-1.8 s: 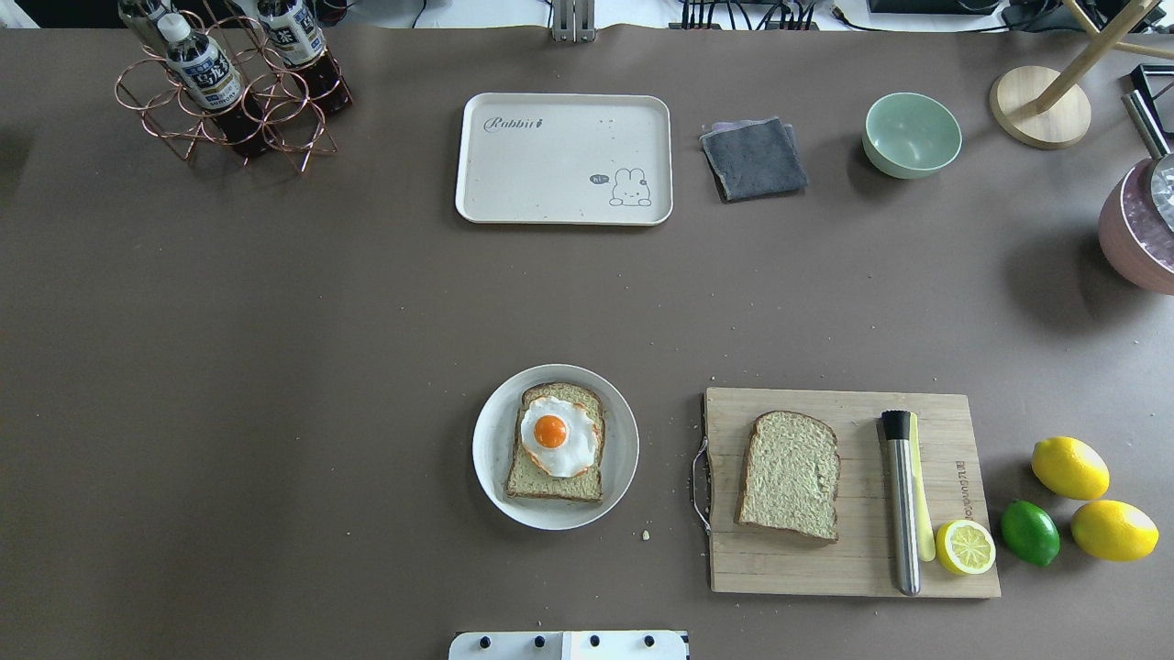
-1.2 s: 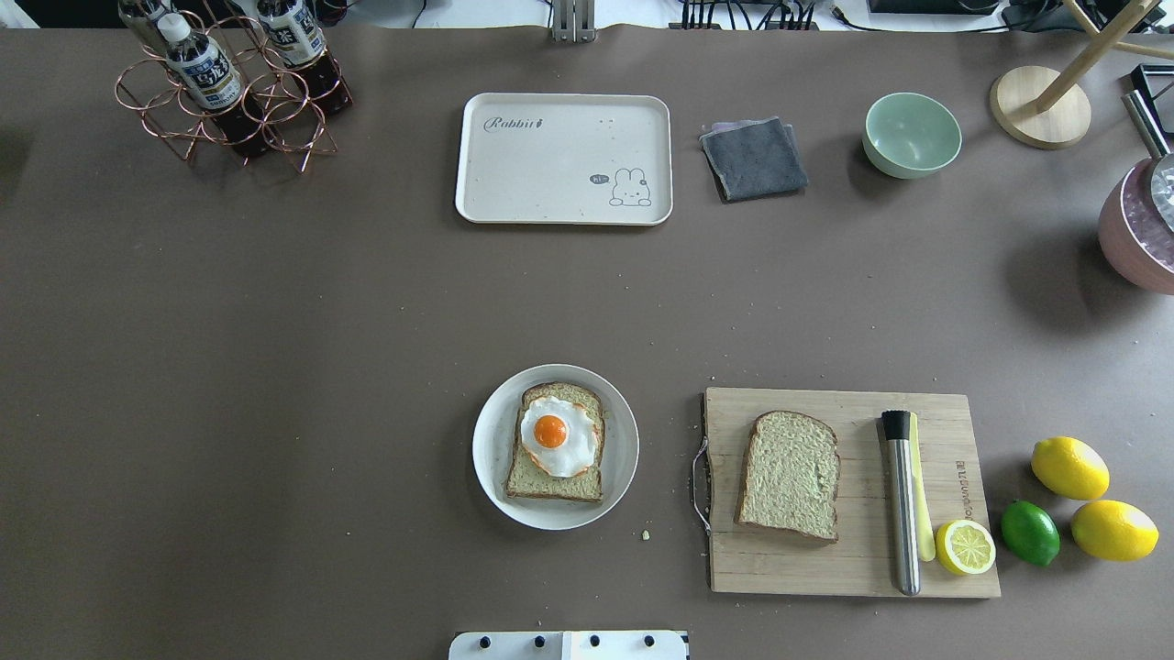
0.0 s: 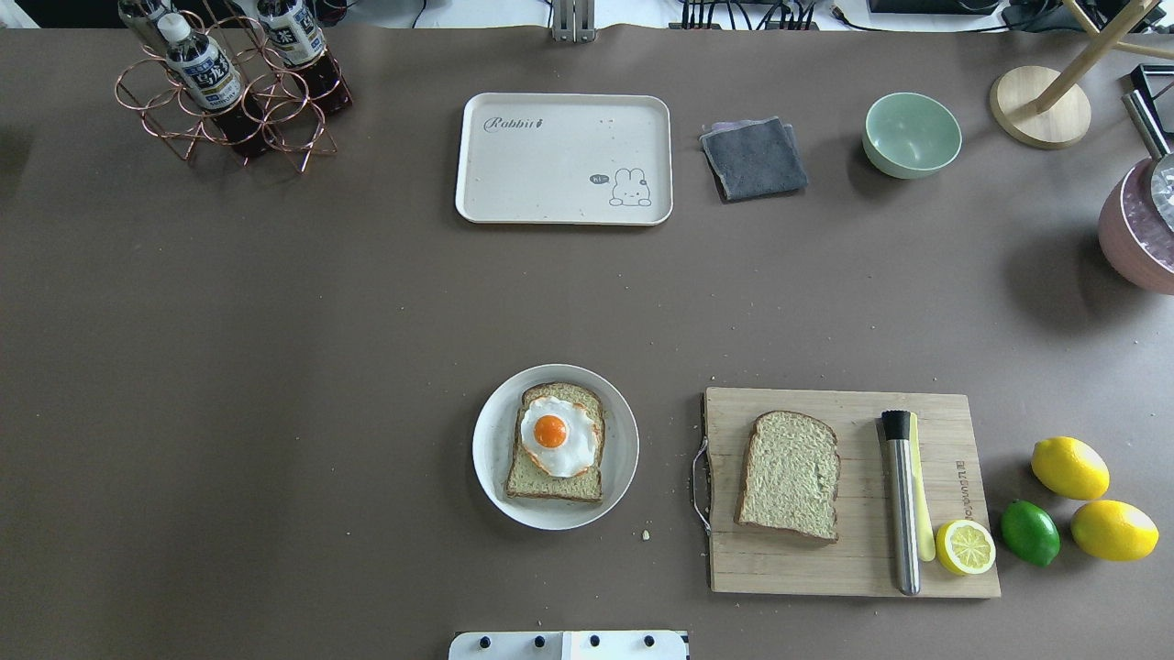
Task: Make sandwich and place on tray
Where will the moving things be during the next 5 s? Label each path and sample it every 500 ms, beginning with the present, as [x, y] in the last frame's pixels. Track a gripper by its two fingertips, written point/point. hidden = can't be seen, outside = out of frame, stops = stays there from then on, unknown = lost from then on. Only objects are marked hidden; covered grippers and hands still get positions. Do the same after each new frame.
plain bread slice: [789, 477] [789, 477] [789, 477] [789, 477] [789, 477] [789, 477] [789, 477] [789, 477] [791, 478] [779, 475] [730, 459]
robot's right gripper: outside outside outside [1080, 263]/[1153, 264] [934, 325]/[1008, 335] [827, 387]/[896, 400] [811, 412]/[862, 421] [816, 435]/[861, 443] [807, 449]/[853, 455] [817, 458]/[834, 460] [808, 442]/[818, 444]

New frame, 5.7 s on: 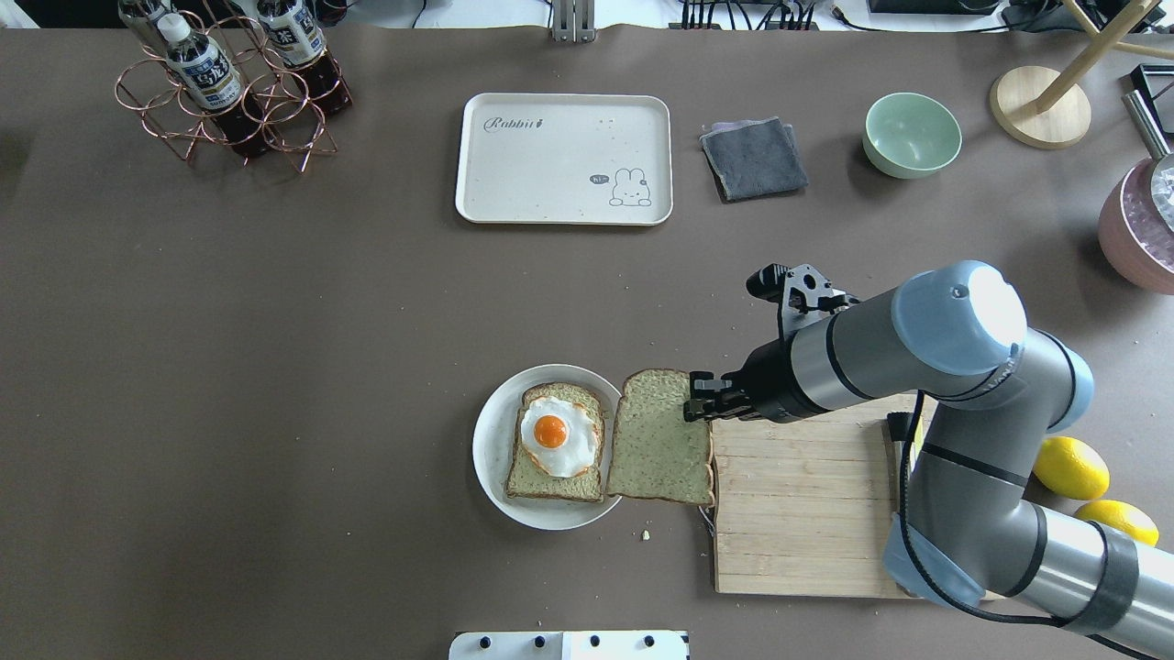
plain bread slice: [662, 438] [582, 427] [554, 429] [554, 442] stops
robot's left gripper: outside outside outside outside outside outside outside outside outside outside [42, 303]/[121, 294]
robot's right gripper: [690, 413]/[697, 414] [610, 403]/[617, 403] [576, 402]/[583, 403] [579, 420]/[586, 421] [564, 412]/[609, 418] [643, 363]/[706, 377] [835, 310]/[895, 317] [1060, 306]/[1118, 299] outside outside outside

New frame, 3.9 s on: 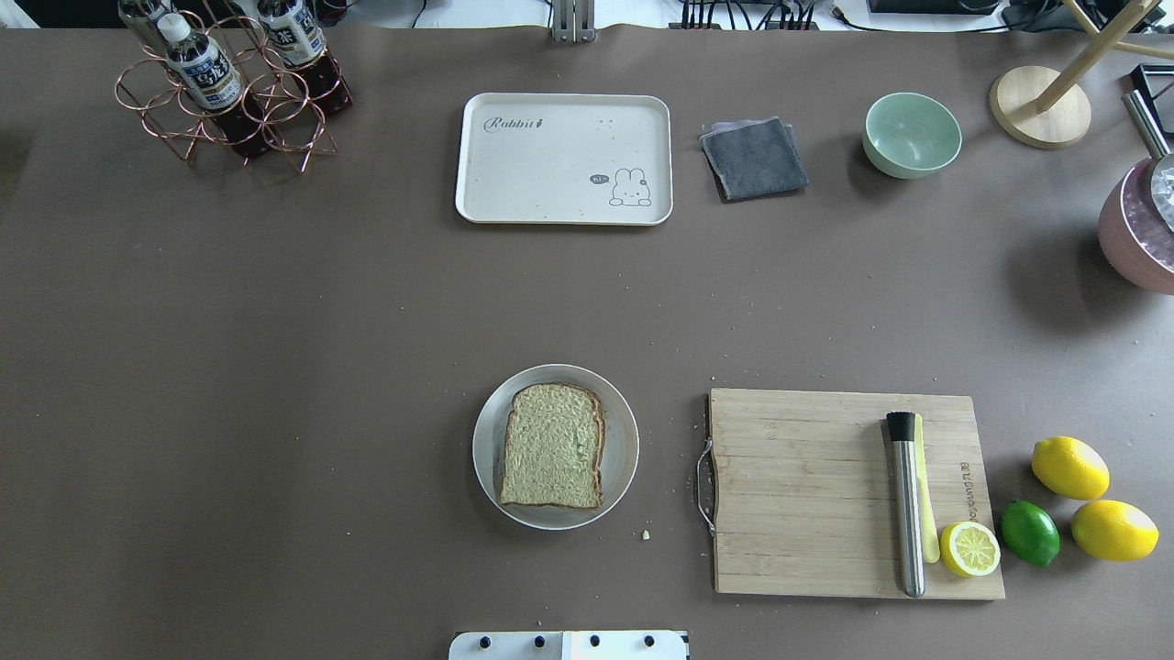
plain bread slice: [552, 447] [552, 447] [552, 447] [552, 447] [552, 447] [552, 447] [552, 447] [553, 407] [555, 351] [553, 265] [551, 163]
round white plate: [556, 447] [556, 447] [556, 447] [556, 447] [556, 447] [556, 447] [556, 447] [555, 406] [553, 349] [550, 265] [547, 165]
plain bread slice: [556, 444] [556, 444] [556, 444] [556, 444] [556, 444] [556, 444] [556, 444] [556, 405] [557, 351] [555, 268] [552, 167]
robot's left gripper: outside outside outside/[53, 289] [267, 347]/[340, 333] [419, 404]/[481, 397] [461, 434]/[507, 429] [470, 445]/[501, 441] [483, 446]/[487, 446] [492, 414]/[494, 414] [477, 273]/[478, 272] [476, 159]/[478, 159]

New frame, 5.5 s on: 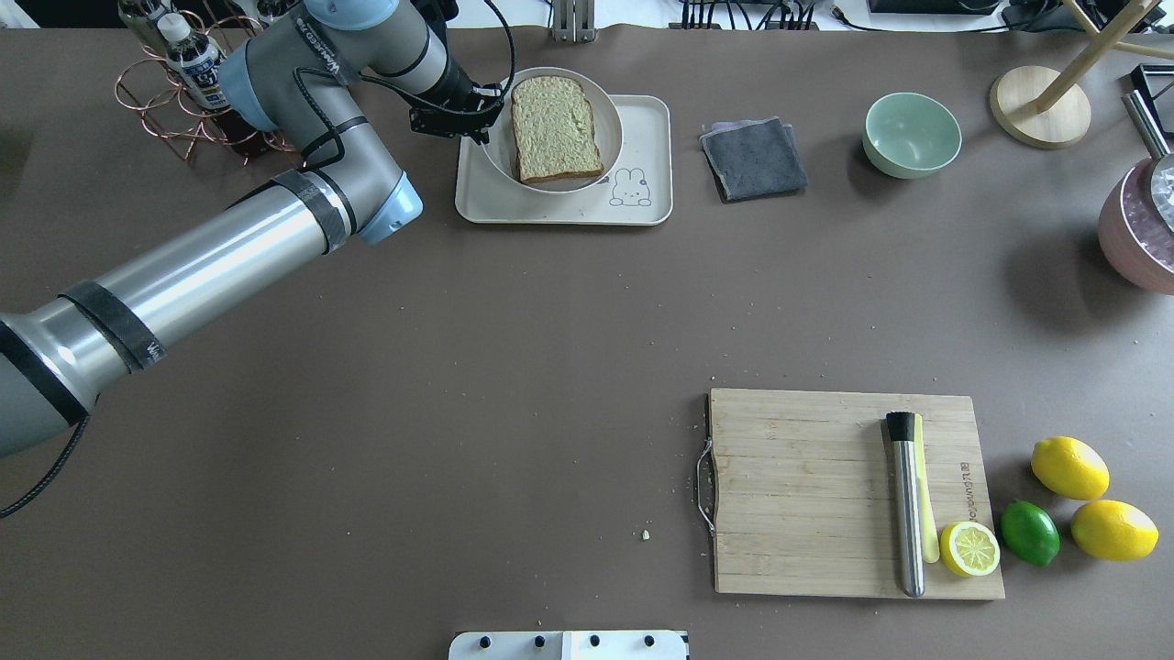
robot's left gripper: [483, 143]/[485, 142] [467, 153]/[505, 141] [390, 179]/[453, 160] [183, 185]/[258, 194] outside outside outside outside outside outside outside

